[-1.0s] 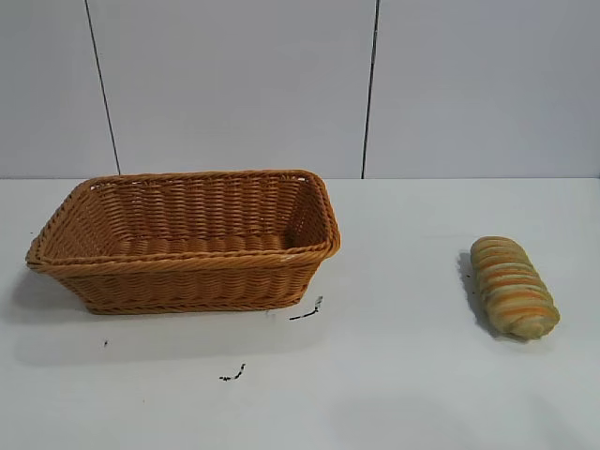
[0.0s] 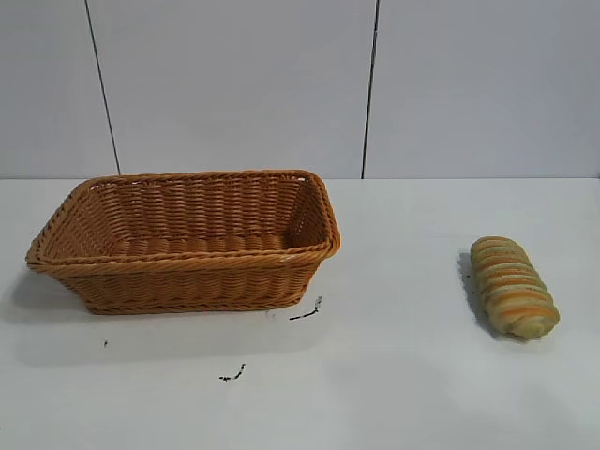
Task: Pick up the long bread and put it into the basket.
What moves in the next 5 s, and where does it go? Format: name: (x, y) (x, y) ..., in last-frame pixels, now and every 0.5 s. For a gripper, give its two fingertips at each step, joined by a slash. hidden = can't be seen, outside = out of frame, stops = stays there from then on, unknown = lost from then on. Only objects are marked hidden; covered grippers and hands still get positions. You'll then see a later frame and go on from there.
long striped bread: (513, 286) (513, 286) (513, 286) (513, 286) (513, 286) (513, 286) (523, 245) (515, 116) (381, 47) (296, 95) (227, 162)
black gripper: outside outside (499, 217)/(594, 216) (479, 238)/(570, 238) (464, 269)/(550, 270) (484, 280)/(533, 278) (506, 239)/(534, 234) (497, 111)/(527, 104) (364, 43)/(391, 36) (283, 97)/(304, 90) (218, 172)/(233, 163)

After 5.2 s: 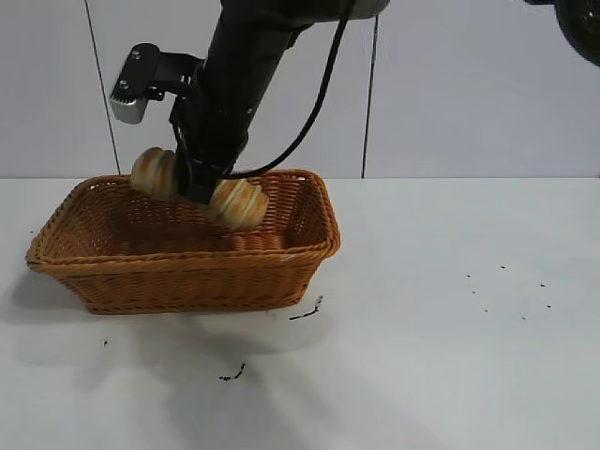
long striped bread: (199, 188) (176, 217) (153, 246) (155, 246) stops
black gripper: (192, 202)/(204, 192) (180, 214)/(202, 200) (169, 227)/(201, 207) (238, 178)/(286, 167) (307, 129)/(371, 127) (403, 90)/(479, 95) (477, 59)/(562, 61) (549, 43)/(594, 43) outside outside outside

